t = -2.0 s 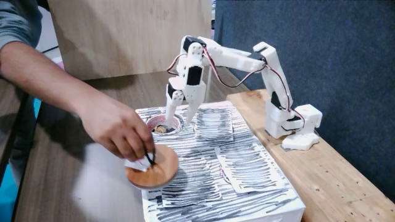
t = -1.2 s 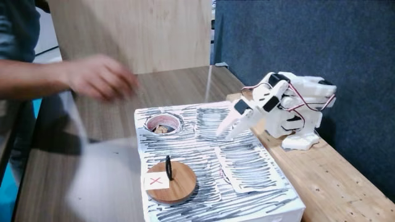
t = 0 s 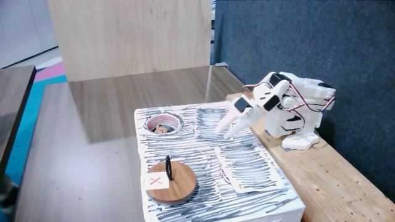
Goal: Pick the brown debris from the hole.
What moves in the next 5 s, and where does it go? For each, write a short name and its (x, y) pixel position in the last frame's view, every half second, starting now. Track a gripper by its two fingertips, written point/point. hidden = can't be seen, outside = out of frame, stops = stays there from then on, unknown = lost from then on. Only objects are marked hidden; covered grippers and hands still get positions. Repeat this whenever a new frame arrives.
gripper: (221, 137)/(218, 134) (221, 137)/(218, 134) (221, 137)/(218, 134) (221, 137)/(218, 134) (221, 137)/(218, 134) (221, 137)/(217, 134) (221, 137)/(213, 131) (222, 136)/(222, 136) (217, 111)/(216, 111) (159, 80)/(158, 79) (168, 108)/(161, 106)

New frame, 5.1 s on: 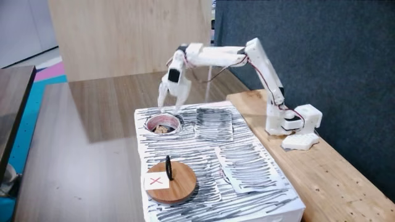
brown debris: (161, 129) (161, 129) (161, 129) (161, 129) (162, 130) (163, 130) (164, 131) (169, 126) (173, 121) (177, 125) (187, 136)
gripper: (170, 115)/(162, 112) (167, 123)/(157, 120) (168, 127)/(158, 125) (171, 132)/(158, 129) (166, 136)/(153, 133) (167, 138)/(155, 136) (167, 138)/(165, 137) (159, 125)/(157, 124) (163, 110)/(160, 110) (180, 133)/(178, 133) (180, 134)/(169, 135)

